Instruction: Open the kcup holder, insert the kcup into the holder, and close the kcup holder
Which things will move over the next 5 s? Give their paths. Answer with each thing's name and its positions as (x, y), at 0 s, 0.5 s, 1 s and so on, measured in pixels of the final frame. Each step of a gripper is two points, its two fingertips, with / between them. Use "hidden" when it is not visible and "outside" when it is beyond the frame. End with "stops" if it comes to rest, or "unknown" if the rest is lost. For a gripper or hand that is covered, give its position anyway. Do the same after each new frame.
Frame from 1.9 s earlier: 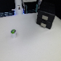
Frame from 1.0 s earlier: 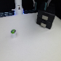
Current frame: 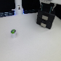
black K-cup holder drawer with silver handle: (46, 16) (46, 16) (46, 16) (46, 16) (46, 16) (46, 17) (46, 18) (45, 19) (45, 20) (45, 20) (45, 21)
robot gripper with teal fingers: (42, 10)/(50, 13) (42, 13)/(49, 16) (42, 16)/(49, 18) (42, 18)/(49, 21) (42, 18)/(48, 20) (42, 19)/(48, 20) (41, 21)/(47, 23) (41, 23)/(47, 25) (40, 24)/(47, 26) (40, 25)/(47, 27) (40, 25)/(46, 28)

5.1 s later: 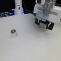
black K-cup holder drawer with silver handle: (45, 21) (45, 21) (45, 22) stops
robot gripper with teal fingers: (40, 26)/(46, 28) (39, 26)/(46, 29) (39, 27)/(46, 30) (38, 28)/(46, 32) (36, 28)/(45, 33) (33, 27)/(41, 34) (30, 26)/(36, 34) (27, 26)/(30, 34) (23, 25)/(24, 34) (20, 26)/(20, 34) (17, 27)/(16, 36)

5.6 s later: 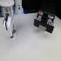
white K-cup with green lid: (14, 34) (14, 34) (14, 34) (16, 27) (19, 21) (24, 16) (29, 12) (33, 10) (37, 9) (39, 11) (43, 14)
robot gripper with teal fingers: (13, 28)/(12, 37) (14, 28)/(12, 38) (14, 30)/(13, 36) (16, 24)/(15, 29) (19, 18)/(18, 22) (23, 13)/(24, 16) (27, 9)/(30, 11) (31, 7)/(35, 10) (34, 6)/(38, 8) (36, 8)/(41, 11) (40, 11)/(45, 13)

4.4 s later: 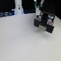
white K-cup with green lid: (38, 10) (42, 14) (45, 14) (45, 14) (45, 14) (45, 14) (45, 14) (45, 15) (46, 15) (45, 16) (45, 18)
robot gripper with teal fingers: (35, 8)/(40, 10) (40, 11)/(44, 13) (42, 11)/(47, 13) (43, 11)/(48, 13) (43, 11)/(48, 13) (43, 11)/(48, 13) (43, 11)/(48, 13) (43, 12)/(48, 14) (44, 12)/(49, 13) (43, 13)/(48, 15) (43, 16)/(48, 17)

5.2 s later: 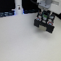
black K-cup holder drawer with silver handle: (44, 22) (44, 22) (44, 22) (44, 22) (44, 22) (44, 22) (44, 22) (45, 21) (45, 20) (45, 19) (46, 17)
robot gripper with teal fingers: (43, 16)/(47, 18) (42, 16)/(49, 19) (41, 16)/(50, 19) (39, 15)/(49, 18) (39, 21)/(49, 25) (38, 27)/(48, 31) (38, 29)/(47, 31) (39, 27)/(48, 29) (41, 26)/(49, 27) (42, 24)/(49, 24) (44, 21)/(50, 21)

